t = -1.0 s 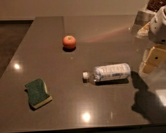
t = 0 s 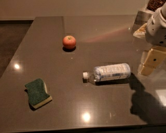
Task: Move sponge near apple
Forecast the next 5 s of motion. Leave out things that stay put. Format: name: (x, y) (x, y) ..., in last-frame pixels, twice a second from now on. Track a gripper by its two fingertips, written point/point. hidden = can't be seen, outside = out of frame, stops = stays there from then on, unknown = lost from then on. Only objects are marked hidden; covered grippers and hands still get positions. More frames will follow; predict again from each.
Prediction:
green and yellow sponge: (38, 93) (38, 93) (38, 93) (38, 93) (38, 93) (38, 93) (38, 93) (39, 88) (40, 83) (50, 67) (63, 54)
robot gripper: (141, 78)/(134, 35) (125, 85)/(118, 42) (101, 91)/(98, 50) (76, 97)/(80, 56) (52, 106)/(61, 68) (43, 111)/(52, 75) (36, 115)/(46, 79) (37, 106)/(45, 78) (39, 96)/(44, 78) (47, 78)/(53, 62) (60, 64)/(65, 51)

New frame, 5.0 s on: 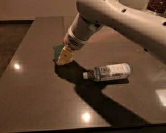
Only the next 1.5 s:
green and yellow sponge: (63, 54) (68, 55) (73, 55) (76, 55)
robot gripper: (60, 64)/(65, 51) (65, 64)/(70, 51) (70, 64)/(75, 52) (74, 64)/(78, 52)

